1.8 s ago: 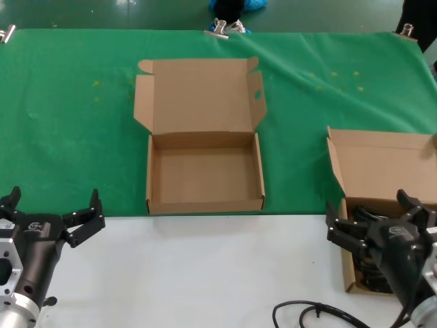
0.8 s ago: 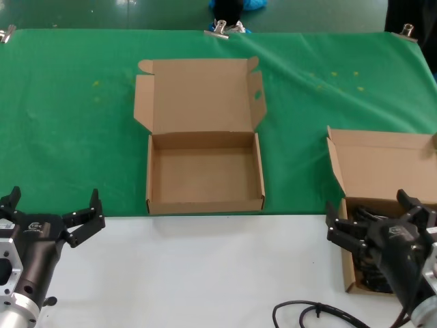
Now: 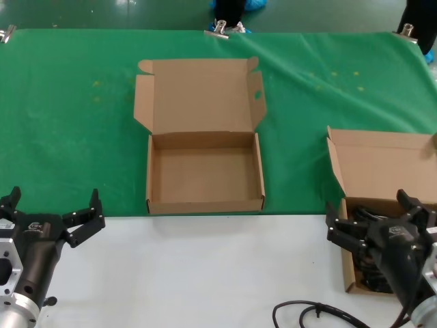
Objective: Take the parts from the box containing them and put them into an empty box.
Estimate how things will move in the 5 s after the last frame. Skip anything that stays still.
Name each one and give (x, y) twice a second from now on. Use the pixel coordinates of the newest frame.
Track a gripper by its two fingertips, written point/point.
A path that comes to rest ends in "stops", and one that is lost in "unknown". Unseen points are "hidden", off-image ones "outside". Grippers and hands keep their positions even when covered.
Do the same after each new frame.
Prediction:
right gripper: (328, 203)/(400, 191) (329, 204)/(401, 191) (326, 217)/(396, 194) (343, 244)/(394, 194) (364, 248)/(399, 178) (366, 240)/(396, 164) (364, 238)/(393, 161) (364, 238)/(393, 161) (370, 244)/(394, 164) (377, 273)/(384, 193) (391, 274)/(396, 201)

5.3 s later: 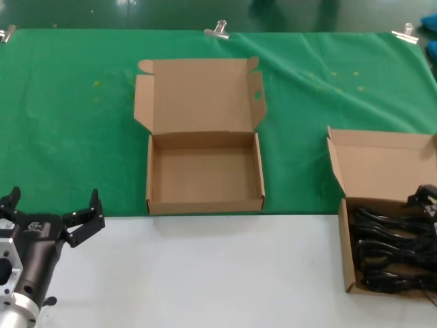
coiled black power cable: (397, 256) (397, 256) (398, 254) (398, 250) (399, 247) (364, 226) (306, 193) (248, 161) (222, 163) (204, 173) (199, 178)
right gripper: (400, 275)/(403, 206) (397, 272)/(395, 213) (396, 268)/(392, 221) (399, 261)/(397, 228) (402, 254)/(401, 234) (366, 232)/(366, 219) (305, 200)/(305, 188) (244, 168)/(243, 157) (226, 167)/(219, 147) (219, 174)/(205, 142) (239, 171)/(222, 129)

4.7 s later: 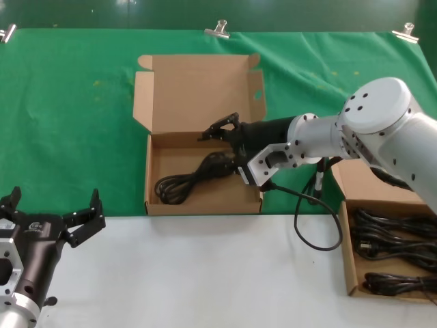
right gripper: (216, 176)/(199, 139) (254, 168)/(237, 122) (238, 179)/(241, 131) (222, 191)/(245, 139) (206, 202)/(249, 147) (259, 203)/(316, 167) (312, 203)/(382, 187) (326, 204)/(397, 193) stops

